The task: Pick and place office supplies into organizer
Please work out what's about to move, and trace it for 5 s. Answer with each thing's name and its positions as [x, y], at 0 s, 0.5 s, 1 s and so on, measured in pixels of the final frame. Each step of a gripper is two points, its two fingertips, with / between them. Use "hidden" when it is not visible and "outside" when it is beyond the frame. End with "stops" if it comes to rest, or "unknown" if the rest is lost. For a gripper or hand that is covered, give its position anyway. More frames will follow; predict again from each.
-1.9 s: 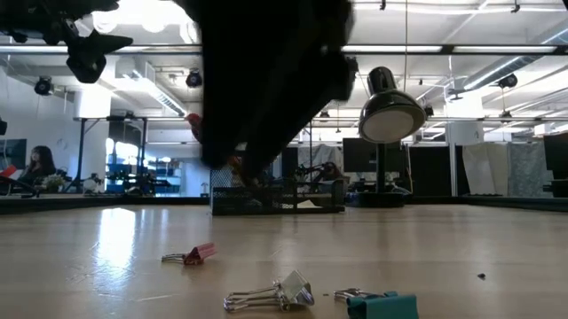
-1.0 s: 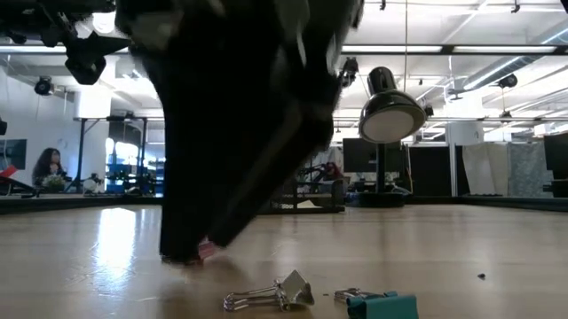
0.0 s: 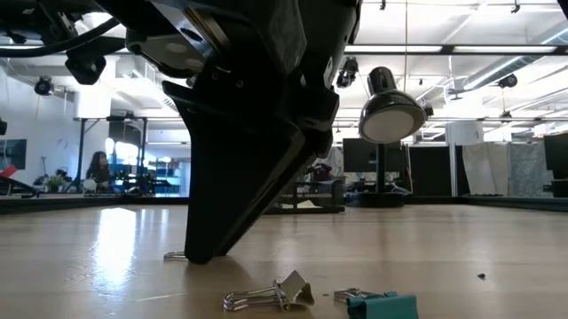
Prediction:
pink binder clip: [193, 253] [225, 204] [251, 169] [251, 184] [251, 200] stops
teal binder clip: [379, 305] [379, 305] [379, 305] [379, 305] [379, 305] [379, 305] [379, 305] [385, 298] [417, 262] [430, 247] [430, 247]
robot's right gripper: [204, 264]/[215, 259] [214, 155]/[223, 155] [250, 164]/[257, 164] [257, 173]/[265, 174] [247, 177]/[264, 177] [310, 102]/[351, 116] [320, 126]/[426, 157] [353, 254]/[474, 274] [398, 282]/[492, 278] [381, 244]/[465, 244] [426, 201]/[464, 192]

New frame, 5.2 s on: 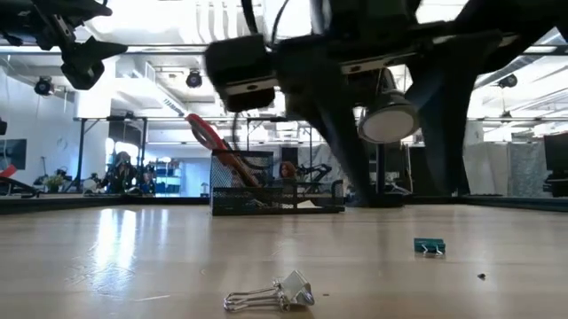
teal binder clip: [430, 247] [434, 247] [438, 247] [442, 247] [409, 243] [248, 144] [246, 180] [246, 199] stops
robot's right gripper: [394, 202]/[459, 189] [397, 242]/[458, 230] [386, 222]/[445, 216] [432, 246]/[464, 243] [413, 242]/[435, 241] [241, 134]/[250, 136] [240, 169]/[247, 170] [238, 175]/[258, 178] [244, 140]/[284, 148] [278, 149]/[268, 156] [301, 246]/[281, 229]

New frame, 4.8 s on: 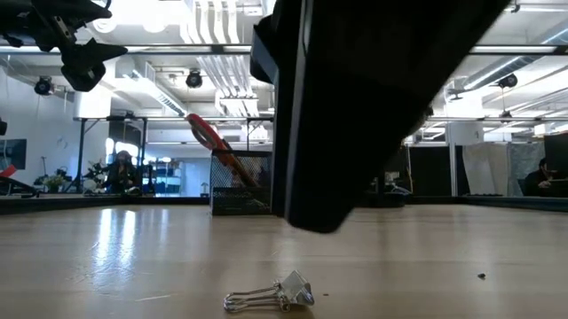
silver binder clip: [275, 293] [279, 277] [283, 261] [278, 175] [266, 131] [260, 160] [254, 190] [252, 201] stops
robot's left gripper: [126, 53]/[111, 23] [126, 52]/[111, 22] [126, 52]/[112, 22] [126, 52]/[112, 21] [126, 52]/[112, 21] [126, 52]/[112, 21] [126, 53]/[112, 22] [126, 53]/[112, 22] [125, 52]/[113, 19] [129, 27]/outside outside
robot's right gripper: [318, 217]/[293, 209] outside/[280, 283] outside/[288, 295] [281, 141]/[285, 140] [260, 143]/[267, 144] [255, 162]/[262, 163] [245, 166]/[264, 168] [306, 55]/[321, 59] outside outside outside

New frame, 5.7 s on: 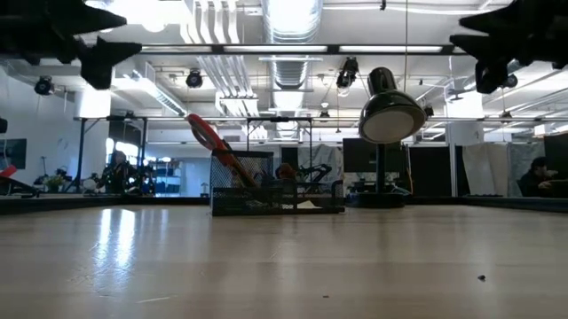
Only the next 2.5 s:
robot's left gripper: [135, 38]/[120, 16] [148, 71]/[143, 51] [151, 83]/[149, 64] [154, 90]/[152, 71] stops
robot's right gripper: [455, 21]/[448, 34] [449, 51]/[443, 62] [446, 78]/[440, 86] stops

